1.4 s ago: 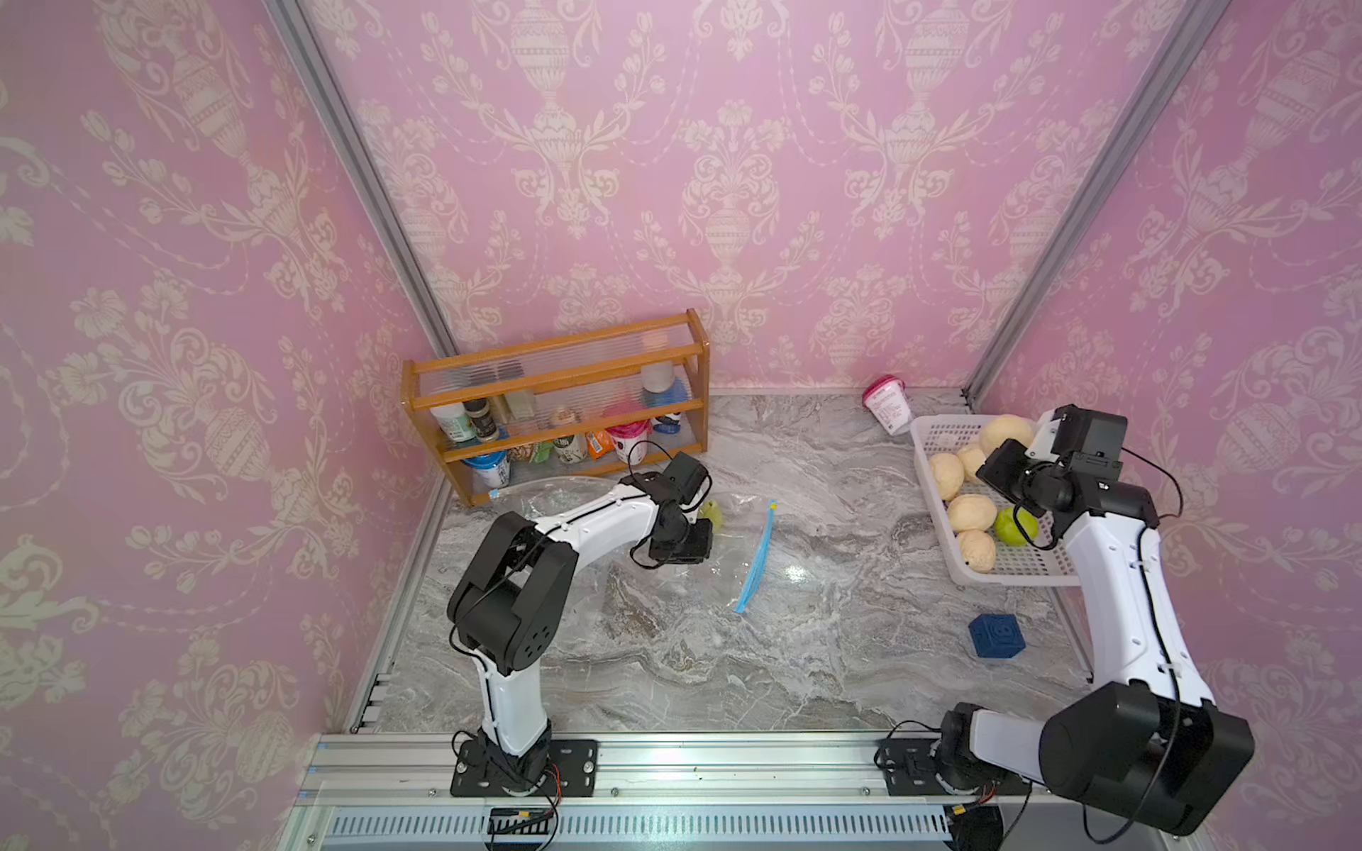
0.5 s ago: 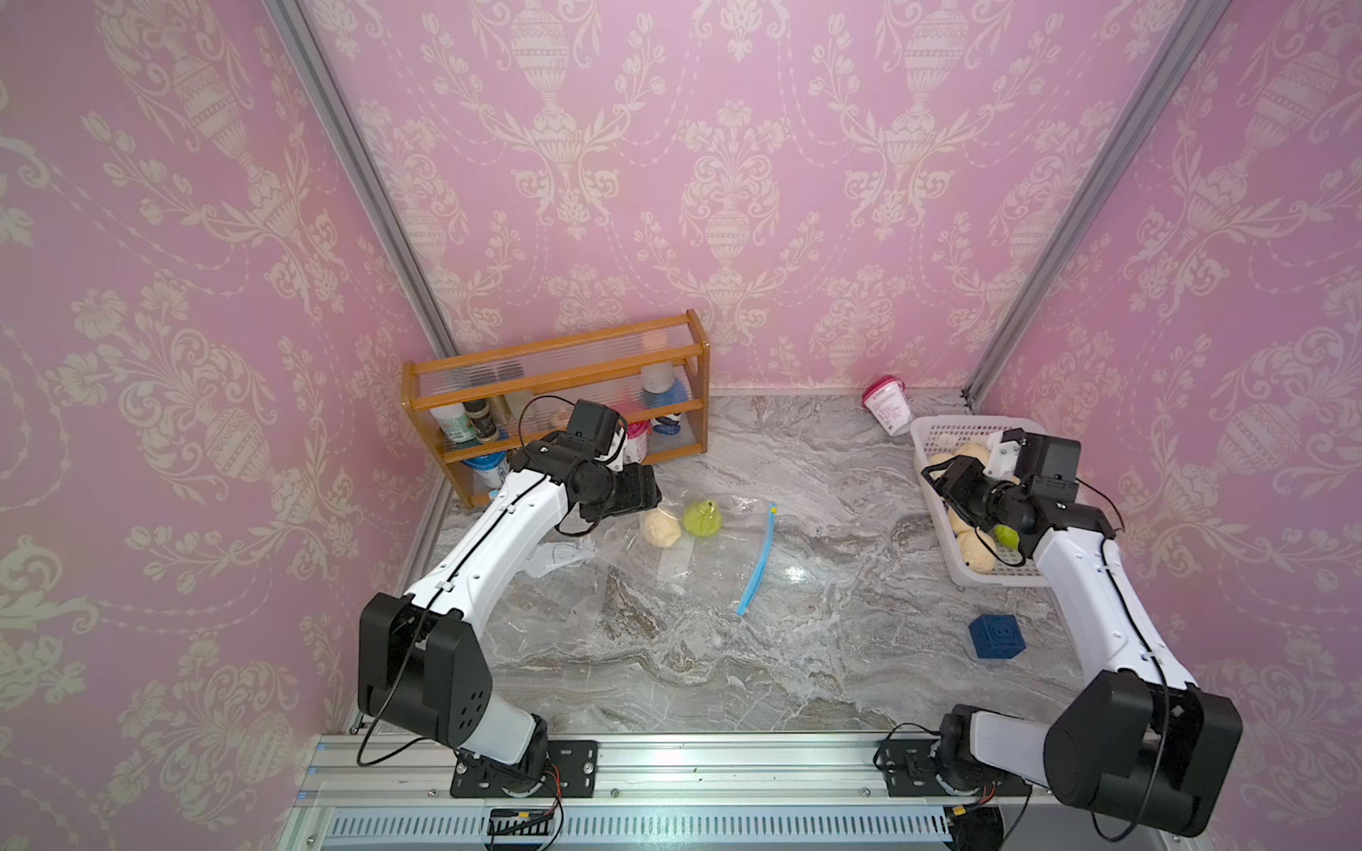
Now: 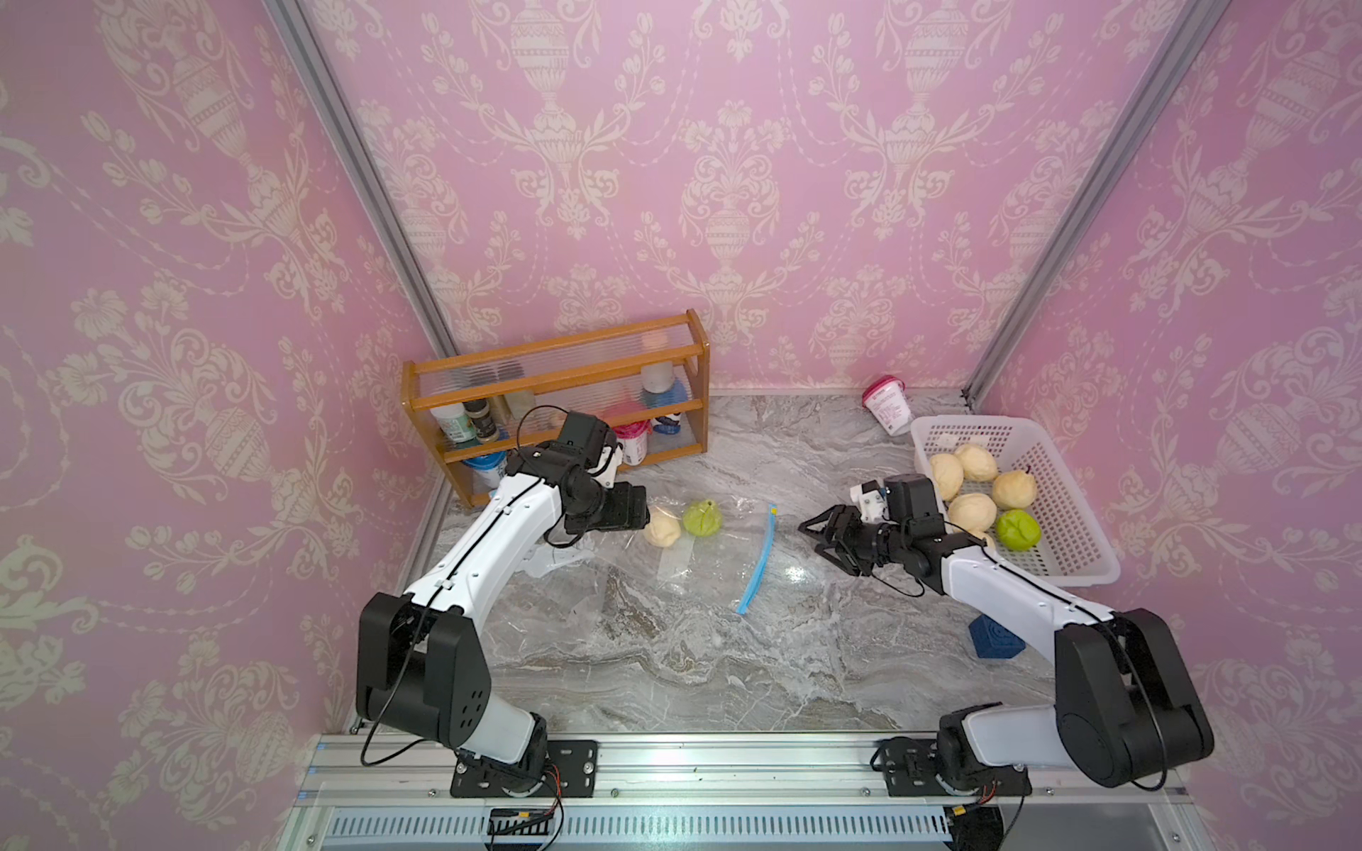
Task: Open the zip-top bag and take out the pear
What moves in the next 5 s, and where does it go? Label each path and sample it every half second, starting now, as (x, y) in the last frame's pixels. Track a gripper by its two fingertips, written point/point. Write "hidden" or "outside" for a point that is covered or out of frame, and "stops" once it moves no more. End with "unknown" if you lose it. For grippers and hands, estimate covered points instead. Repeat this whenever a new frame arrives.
green pear: (702, 517) (711, 531) (720, 544) (734, 555) (733, 554) (732, 553) (732, 552) (732, 548) (744, 547) (812, 533) (952, 489)
beige pear: (662, 528) (672, 528) (683, 528) (700, 530) stops
robot's left gripper: (603, 523)/(647, 519) (609, 537)/(644, 535) (638, 508)/(639, 508) (650, 499)/(650, 499) (632, 521)/(632, 521) (625, 530)/(626, 530) stops
robot's right gripper: (801, 527)/(815, 547) (756, 535)/(764, 548) (759, 530)/(759, 530) (766, 529)/(766, 530) (784, 545)/(796, 550) (780, 578)/(792, 576) (759, 580)/(770, 576) (756, 570)/(760, 568) (764, 574)/(764, 573) (825, 584)/(826, 584) (972, 499)/(973, 500)

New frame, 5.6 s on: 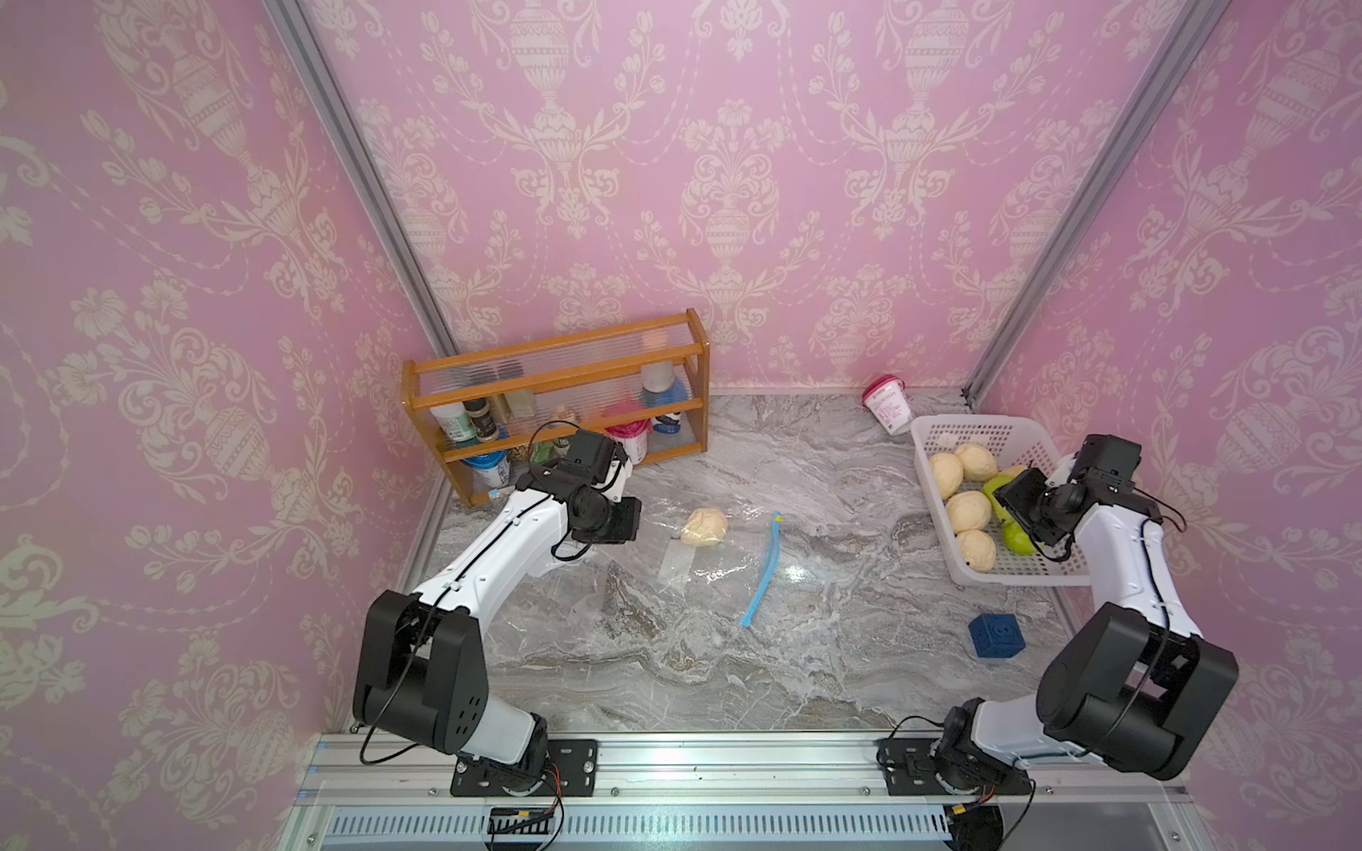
beige pear: (704, 525) (704, 525) (699, 524) (729, 542) (743, 547) (742, 545) (741, 545) (742, 545) (753, 545) stops
robot's left gripper: (632, 532)/(632, 532) (632, 532)/(632, 532) (656, 502)/(656, 502) (683, 492)/(683, 492) (667, 496)/(668, 496) (621, 518)/(625, 518) (657, 501)/(679, 503) (727, 531)/(728, 531) (731, 554)/(731, 554) stops
robot's right gripper: (996, 492)/(1014, 512) (858, 527)/(867, 534) (799, 564)/(806, 570) (781, 572)/(792, 581) (769, 555)/(782, 567) (763, 554)/(780, 565) (774, 562)/(787, 570) (766, 553)/(779, 563) (765, 562)/(780, 575) (767, 573)/(777, 579) (757, 576)/(767, 580)

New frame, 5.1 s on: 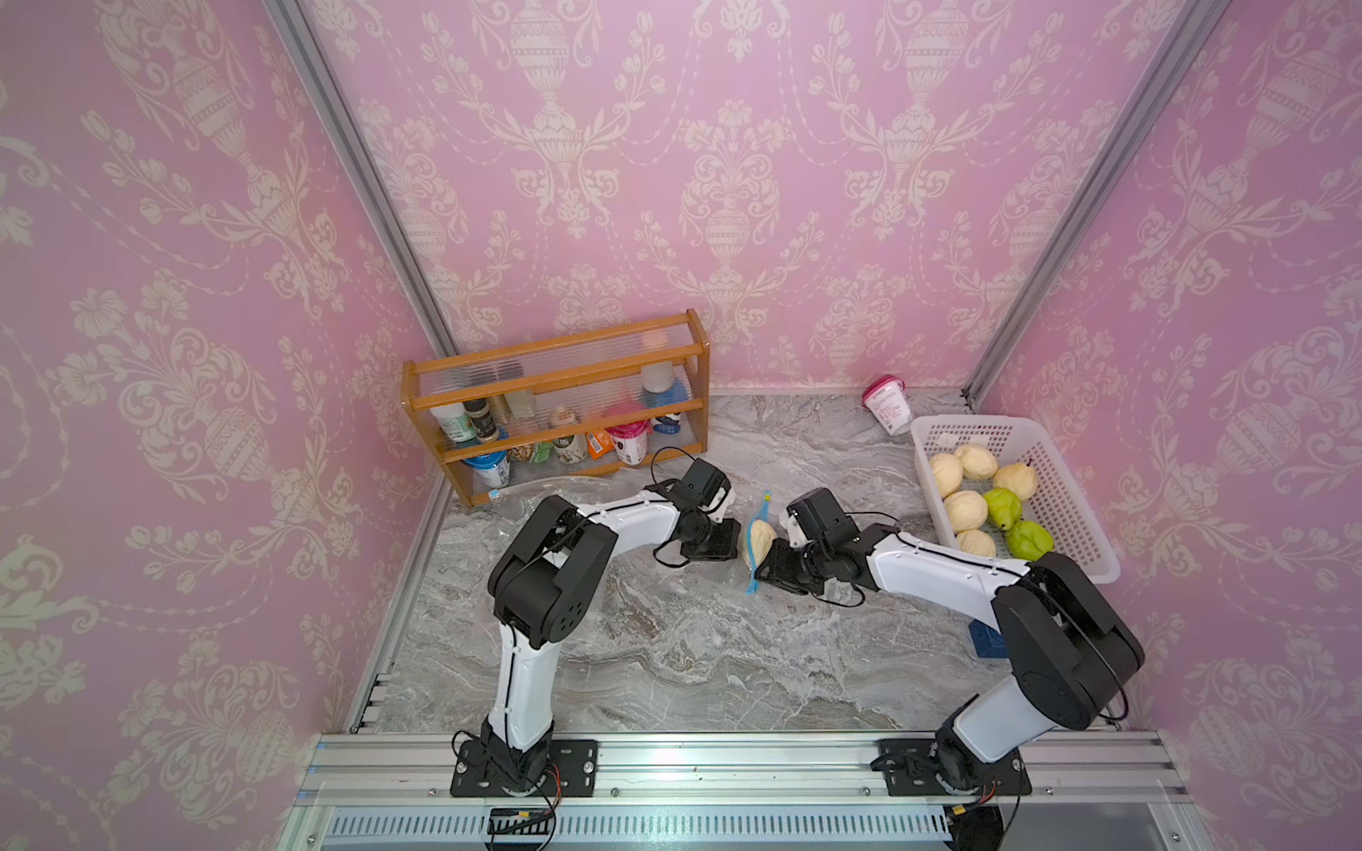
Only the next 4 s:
clear zip-top bag with blue seal: (730, 545) (730, 545) (730, 545) (729, 545) (726, 545) (715, 543) (702, 540) stops
green pear: (1002, 506) (1002, 506) (1002, 506) (1003, 508) (1004, 512) (1002, 514) (998, 515) (975, 520) (977, 523)
beige pear: (760, 545) (762, 545) (764, 543) (815, 517) (932, 458) stops
green pear: (1030, 540) (1030, 540) (1030, 540) (1030, 540) (1030, 540) (1028, 545) (1026, 551) (994, 554) (996, 555)
white plastic basket: (1011, 502) (1011, 502) (1011, 502) (1011, 502) (1011, 502) (1005, 502) (998, 502) (984, 500) (985, 500)
robot's left gripper: (735, 556)/(735, 556) (734, 556)/(735, 556) (734, 556)/(735, 556) (734, 557)/(734, 557) (730, 558)/(731, 558) (705, 487)/(741, 494) (539, 507)/(592, 506) (519, 495)/(566, 491) (523, 520)/(570, 516)
robot's right gripper: (756, 575)/(767, 579) (765, 575)/(777, 579) (756, 578)/(769, 581) (775, 569)/(776, 569) (929, 478)/(930, 478) (941, 484)/(967, 501) (892, 506)/(921, 510) (880, 488)/(911, 489) (892, 486)/(924, 489)

